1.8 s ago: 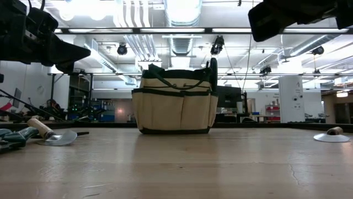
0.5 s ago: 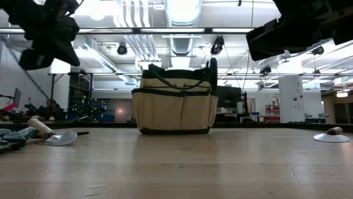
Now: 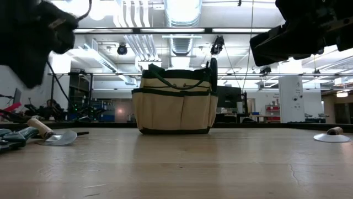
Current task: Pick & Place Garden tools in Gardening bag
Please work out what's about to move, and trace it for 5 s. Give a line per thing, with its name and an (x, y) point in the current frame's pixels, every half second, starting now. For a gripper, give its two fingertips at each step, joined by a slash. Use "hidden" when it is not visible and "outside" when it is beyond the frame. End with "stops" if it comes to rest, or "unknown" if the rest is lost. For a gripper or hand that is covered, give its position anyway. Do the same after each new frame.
green pruning shears: (9, 139) (9, 139) (9, 139) (12, 133) (29, 86) (84, 70) (109, 45) (130, 34) (146, 16) (137, 31) (136, 48)
wooden-handled trowel: (54, 133) (54, 133) (54, 133) (68, 134) (71, 133) (57, 131) (68, 132) (72, 134) stops
robot's left gripper: (26, 90)/(33, 87) outside/(2, 121) outside/(3, 146) (14, 135)/(17, 135) (48, 90)/(49, 89) (97, 56)/(99, 56) (109, 19)/(111, 20) (136, 12)/(138, 11) outside (126, 9)/(126, 8) (124, 28)/(125, 28)
robot's right gripper: (258, 51)/(256, 51) (256, 46)/(254, 47) (256, 46)/(254, 47) (254, 47)/(252, 48) (254, 45)/(252, 46) (253, 44)/(251, 44) (253, 44)/(251, 45) (251, 38)/(249, 39) (251, 37)/(249, 38) (252, 39)/(250, 40) (245, 36)/(243, 37)

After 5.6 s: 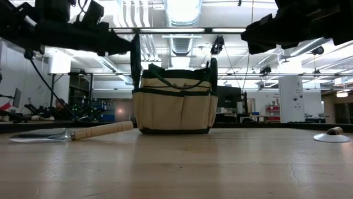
green pruning shears: (136, 67) (140, 75) (144, 84) (142, 91) (140, 80) (138, 89) stops
wooden-handled trowel: (72, 133) (72, 133) (72, 133) (72, 133) (72, 133) (72, 133) (72, 133) (72, 133) (79, 129) (113, 97) (164, 27)
robot's left gripper: (138, 42)/(139, 42) (145, 53)/(145, 53) (149, 62)/(150, 62) (145, 68)/(149, 66) (138, 58)/(140, 49) (132, 75)/(133, 66) (115, 92)/(115, 82) (115, 128)/(117, 128) (114, 134)/(114, 135) (156, 86)/(157, 84) (182, 3)/outside
robot's right gripper: (243, 36)/(242, 37) (243, 36)/(242, 36) (243, 35)/(241, 36) (244, 37)/(242, 38) (245, 39)/(243, 40) (244, 37)/(243, 38) (245, 40)/(244, 41) (243, 35)/(242, 36) (244, 35)/(242, 36) (247, 32)/(245, 33) (258, 13)/(255, 14)

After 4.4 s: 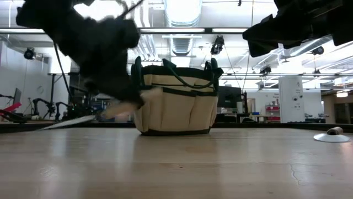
wooden-handled trowel: (101, 114) (163, 28) (168, 24) (173, 20) (178, 15) (178, 18) (177, 21) (174, 28) (173, 32) (184, 25) (203, 9)
robot's left gripper: (143, 104)/(144, 102) (181, 11)/(184, 4) outside outside (183, 8)/(187, 2) (183, 14)/(186, 7) (183, 14)/(186, 7) (183, 14)/(186, 7) (184, 11)/(189, 2) outside outside
robot's right gripper: (245, 35)/(243, 36) (254, 23)/(251, 24) (265, 1)/(262, 2) (249, 1)/outside (193, 23)/(186, 10) (177, 25)/(172, 14) (174, 31)/(169, 20) (169, 27)/(169, 26) (171, 28)/(171, 28) (185, 5)/(185, 5) outside

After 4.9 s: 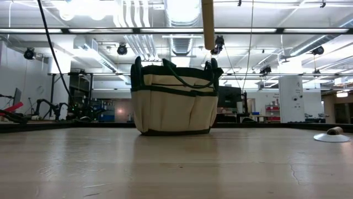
wooden-handled trowel: (207, 6) (184, 21) (164, 33) (163, 41) (165, 55) (166, 71) (167, 86) stops
robot's right gripper: outside outside (161, 4)/(161, 4) (163, 15)/(163, 15) (164, 43)/(164, 43) (168, 65)/(168, 65) (167, 64)/(168, 66) (176, 35)/(176, 40) (222, 34)/(214, 40) (312, 96)/(294, 98) (345, 132)/(326, 129)

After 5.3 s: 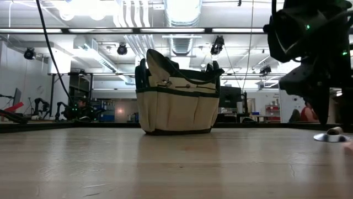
wooden-handled trowel: (333, 135) (332, 135) (326, 129) (287, 80) (240, 23) (214, 9) (207, 7) (209, 6) (205, 12) (203, 18) (201, 24)
robot's right gripper: (348, 129)/(328, 124) (346, 140)/(326, 135) (339, 139)/(333, 138) (303, 92)/(297, 93) (234, 20)/(232, 22) (210, 16)/(211, 16) (203, 14)/(204, 13) (206, 8)/(207, 7) (201, 10)/(202, 10) (202, 8)/(204, 8) (225, 17)/(223, 11)

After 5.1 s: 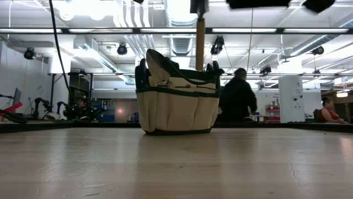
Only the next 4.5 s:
wooden-handled trowel: (200, 25) (208, 21) (216, 17) (223, 14) (223, 14) (223, 19) (219, 37) (215, 52) (213, 66) (213, 75)
robot's right gripper: (229, 9)/(227, 4) outside outside outside outside outside (217, 20)/(217, 20) (215, 32)/(215, 32) (213, 42)/(213, 42) (215, 60)/(215, 60)

